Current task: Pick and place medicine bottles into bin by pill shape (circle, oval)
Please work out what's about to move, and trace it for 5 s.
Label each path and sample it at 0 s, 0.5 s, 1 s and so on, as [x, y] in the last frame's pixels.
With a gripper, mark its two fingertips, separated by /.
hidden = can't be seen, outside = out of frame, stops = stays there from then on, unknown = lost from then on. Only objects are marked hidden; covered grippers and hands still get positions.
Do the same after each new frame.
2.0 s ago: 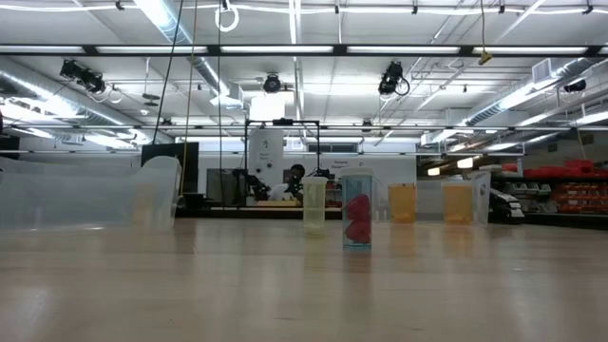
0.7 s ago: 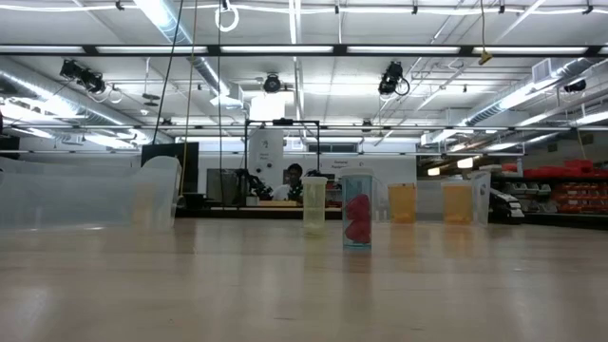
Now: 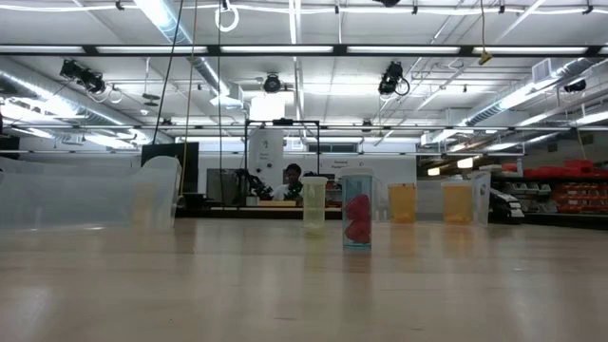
yellow pill bottle with white cap: hidden hidden hidden [335, 3] [340, 15] [343, 24] [343, 26] [344, 27] [345, 29] [342, 40] [322, 68]
robot's left gripper: outside outside outside outside [333, 14]/[334, 7] [333, 13]/[334, 5] [344, 23]/[347, 18] [351, 22]/[353, 16] [350, 26]/[351, 22] [348, 30]/[349, 26] [328, 61]/[326, 58]
robot's right gripper: outside outside outside [338, 2]/[336, 7] [353, 35]/[351, 40] [358, 44]/[355, 48] [356, 46]/[354, 50] [357, 48]/[355, 52] [358, 49]/[356, 53] [358, 47]/[355, 52] [368, 57]/[362, 65]

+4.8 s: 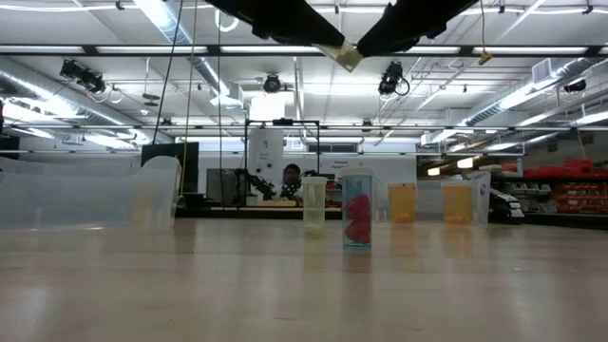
yellow pill bottle with white cap: [339, 49] [279, 91] [221, 119] [145, 133] [68, 149] [70, 188] [108, 193] [134, 199] stops
robot's left gripper: [342, 43]/[342, 40] [287, 89]/[283, 85] [222, 129]/[218, 125] [157, 130]/[152, 119] [84, 146]/[78, 144] [69, 190]/[62, 194] [116, 189]/[112, 191] [139, 191]/[136, 193] [144, 195]/[139, 198] [142, 187]/[135, 192] [200, 119]/[197, 113]
robot's right gripper: [360, 48]/[356, 55] [396, 63]/[389, 72] [443, 27]/[431, 39] [444, 28]/[431, 40] [442, 26]/[430, 38] [441, 25]/[429, 37] [440, 23]/[428, 35] stops

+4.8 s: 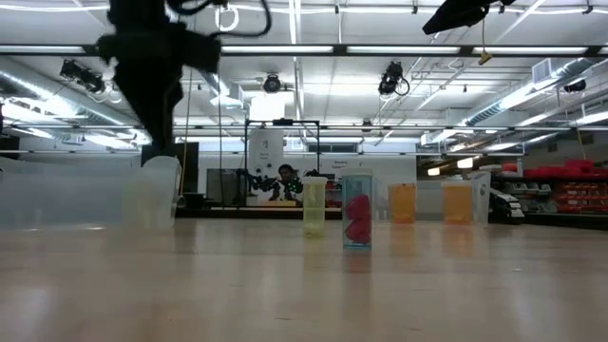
yellow pill bottle with white cap: [314, 206] [314, 206] [313, 206] [311, 206] [310, 205] [269, 222] stops
robot's left gripper: [167, 148]/[161, 147] [241, 117]/[238, 109] [294, 147]/[297, 140] [329, 160]/[336, 155] [321, 184]/[326, 184] [291, 194]/[288, 195] [260, 202]/[253, 203] [276, 200]/[271, 198] [275, 213]/[267, 211] stops
robot's right gripper: [438, 19]/[426, 32] [437, 24]/[425, 36] [460, 13]/[445, 25] outside/[463, 6] outside/[461, 7] outside/[461, 8] outside/[461, 8] outside/[461, 8] outside/[459, 4] stops

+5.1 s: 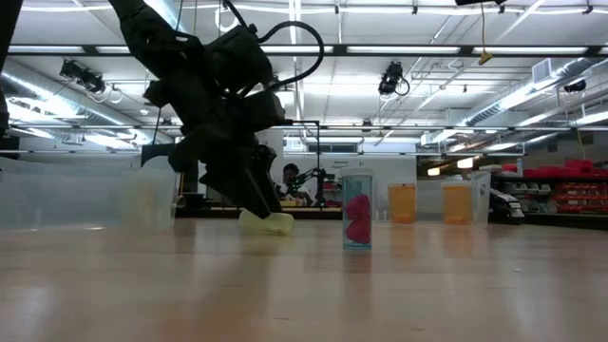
yellow pill bottle with white cap: [266, 223] [264, 223] [241, 180] [218, 136] [160, 122] [78, 127] [61, 131] [44, 135] [27, 139] [183, 81] [303, 33]
robot's left gripper: [278, 212]/[267, 215] [273, 231]/[262, 235] [270, 220]/[265, 221] [233, 153]/[229, 148] [148, 122]/[147, 118] [73, 135]/[69, 134] [27, 151]/[19, 152] [36, 174]/[29, 175] [17, 145]/[10, 144] [177, 100]/[179, 94] [311, 46]/[315, 35]
robot's right gripper: outside/[458, 3] outside/[458, 3] outside/[458, 2] outside/[458, 1] outside outside outside outside outside [441, 16]/[426, 22] outside/[415, 1]

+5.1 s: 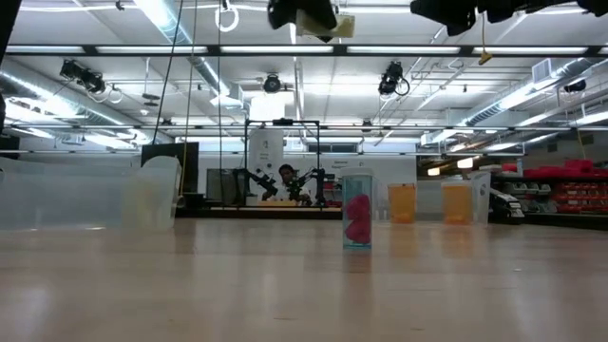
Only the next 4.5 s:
yellow pill bottle with white cap: [325, 24] [367, 19] [375, 20] [385, 3] [388, 1] [391, 0] hidden hidden hidden hidden
robot's left gripper: [326, 38]/[329, 27] [372, 29]/[373, 33] [379, 22]/[379, 29] outside/[391, 4] outside/[393, 2] outside/[393, 2] outside outside outside outside
robot's right gripper: outside/[412, 6] outside/[391, 18] [395, 1]/[391, 25] outside/[391, 22] outside/[391, 9] outside/[392, 6] outside outside outside outside

